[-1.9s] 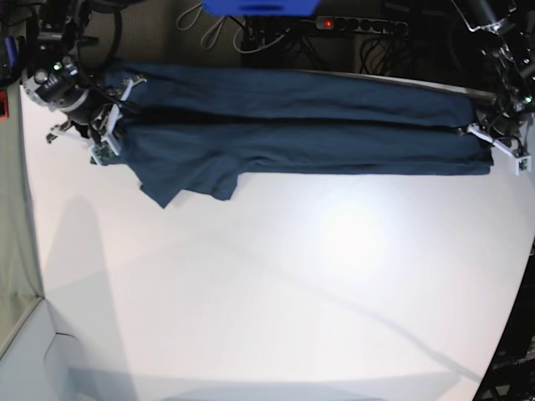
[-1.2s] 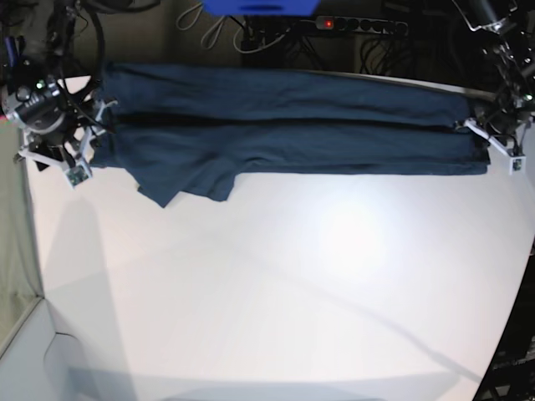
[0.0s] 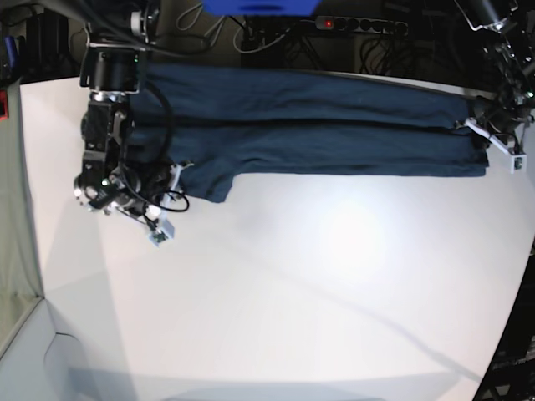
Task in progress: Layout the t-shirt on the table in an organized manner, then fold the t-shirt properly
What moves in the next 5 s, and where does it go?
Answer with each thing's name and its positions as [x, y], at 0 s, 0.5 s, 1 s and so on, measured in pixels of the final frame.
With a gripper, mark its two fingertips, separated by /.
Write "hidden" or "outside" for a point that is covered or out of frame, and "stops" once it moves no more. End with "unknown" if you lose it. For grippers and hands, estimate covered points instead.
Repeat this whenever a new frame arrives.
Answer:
dark blue t-shirt: [280, 127] [279, 125] [279, 122] [278, 121] [281, 122] [293, 124] [294, 127] [294, 129] [295, 131] [291, 133] [278, 133]
robot's left gripper: [473, 142]/[472, 142] [473, 142]/[472, 142] [473, 142]/[472, 142] [473, 142]/[472, 142] [484, 138]/[458, 138] [506, 131]/[480, 132] [508, 129]/[481, 131] [502, 129]/[477, 133] [488, 142]/[486, 143] [476, 145]/[473, 145] [438, 172]/[435, 172]
robot's right gripper: [181, 190]/[164, 198] [151, 195]/[148, 196] [145, 134]/[142, 136] [137, 124]/[134, 126] [146, 121]/[121, 134] [167, 124]/[143, 135] [169, 128]/[145, 140] [169, 129]/[145, 140] [168, 131]/[144, 142] stops

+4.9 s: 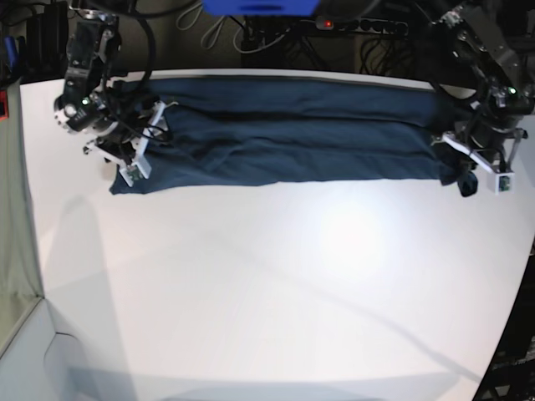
dark blue t-shirt: [282, 133] [265, 134] [255, 134] [249, 134] [248, 134] [248, 134] [247, 134] [244, 133] [241, 131] [241, 131] [245, 131]
robot's left gripper: [457, 170]/[454, 170] [356, 159]/[352, 158] [305, 159]/[301, 157] [282, 153]/[279, 152] [281, 153]/[276, 151] [273, 173]/[244, 160] [387, 176]/[387, 176] [383, 155]/[382, 155] [385, 156]/[385, 156] [387, 151]/[386, 151] [386, 151]/[386, 151]
robot's right gripper: [167, 132]/[144, 143] [168, 134]/[144, 145] [168, 134]/[144, 145] [168, 134]/[144, 145] [168, 134]/[144, 145] [168, 134]/[144, 145] [164, 135]/[140, 147] [150, 141]/[120, 155] [120, 136]/[90, 146] [132, 125]/[105, 133] [144, 139]/[121, 144]

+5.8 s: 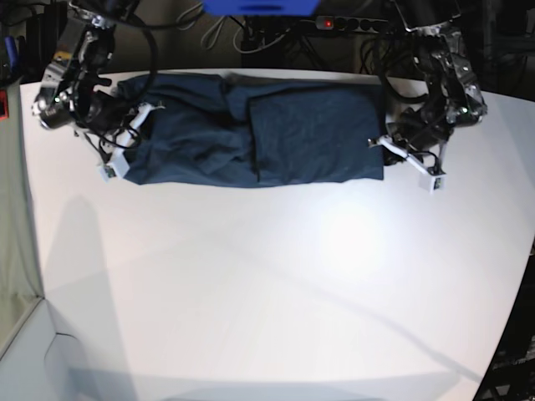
dark blue t-shirt: [252, 132] [271, 134] [290, 137] [305, 138] [317, 135] [326, 132] [326, 132] [326, 132] [326, 129] stops
robot's left gripper: [379, 159]/[379, 159] [380, 158]/[379, 158] [381, 158]/[380, 158] [380, 158]/[380, 158] [380, 158]/[380, 158] [381, 157]/[381, 157] [410, 164]/[410, 164] [471, 147]/[471, 147] [474, 146]/[474, 146] [474, 145]/[474, 145] [485, 134]/[465, 137]
robot's right gripper: [152, 137]/[149, 138] [184, 158]/[181, 159] [250, 153]/[247, 155] [298, 154]/[294, 157] [353, 135]/[350, 140] [376, 123]/[375, 127] [377, 129]/[376, 134] [371, 129]/[369, 133] [386, 129]/[376, 158] [284, 170]/[267, 191] [332, 98]/[320, 120]

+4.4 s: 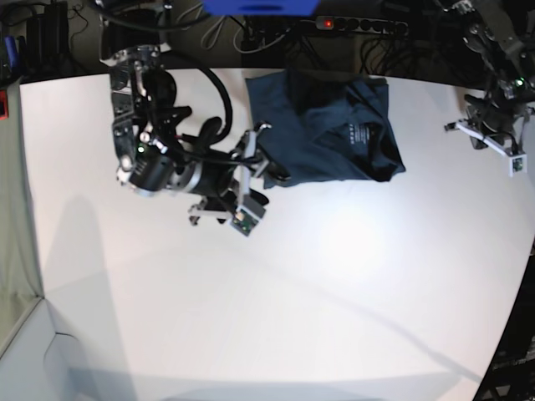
dark blue t-shirt: [324, 129] [327, 127] [329, 127] [329, 127] [329, 127] [329, 127] [323, 130] [316, 133] [309, 136] [260, 146] [236, 155]
robot's left gripper: [475, 146]/[474, 146] [485, 138]/[471, 140] [469, 112]/[449, 115] [444, 122]/[419, 127] [387, 137]/[362, 138] [389, 132]/[362, 133] [381, 151]/[356, 155] [357, 155]/[343, 155] [346, 161]/[341, 160] [277, 193]/[274, 188] [216, 198]/[215, 193]
robot's right gripper: [285, 178]/[267, 199] [321, 116]/[306, 137] [345, 104]/[335, 132] [319, 109]/[307, 134] [313, 104]/[300, 130] [307, 103]/[295, 129] [301, 111]/[288, 136] [299, 112]/[286, 137] [277, 123]/[262, 147] [134, 164]/[112, 175] [89, 127]/[67, 133]

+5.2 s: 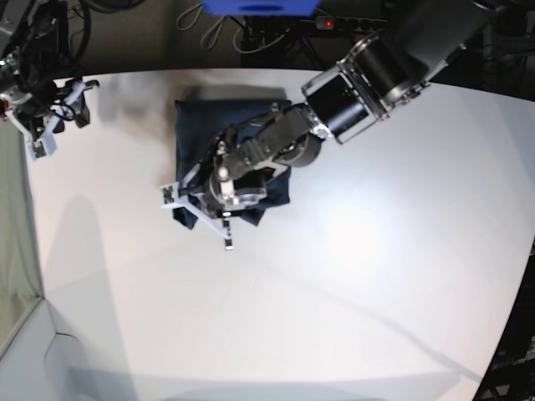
robot's left gripper: [216, 198]/[215, 193] [223, 250]/[215, 201] [272, 324]/[244, 275] [433, 247]/[399, 227] [472, 182]/[463, 178] [451, 142]/[443, 138] [393, 73]/[393, 73] [383, 42]/[382, 41] [375, 29]/[375, 28] [371, 27]/[371, 27] [347, 23]/[347, 23]
robot's right gripper: [87, 124]/[65, 130] [92, 123]/[70, 129] [110, 121]/[88, 127] [199, 158]/[195, 160] [233, 127]/[231, 128] [229, 129]/[228, 131] [175, 94]/[174, 95] [165, 112]/[163, 113] [181, 102]/[180, 103] [162, 81]/[161, 82] [167, 38]/[165, 38]

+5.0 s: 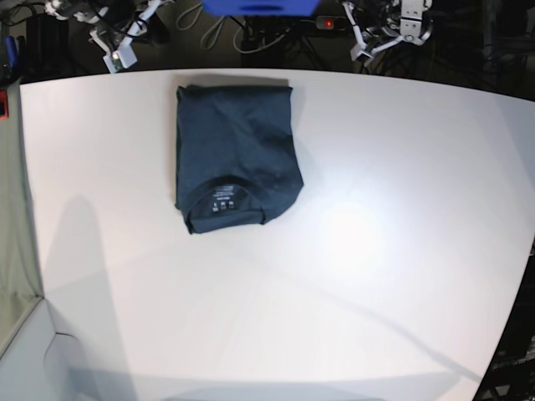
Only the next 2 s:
robot's left gripper: [347, 23]/[347, 23] [348, 30]/[348, 30] [352, 36]/[352, 36] [352, 35]/[352, 35] [357, 34]/[357, 34]
robot's right gripper: [167, 38]/[165, 38] [176, 13]/[175, 13] [192, 8]/[191, 8] outside outside

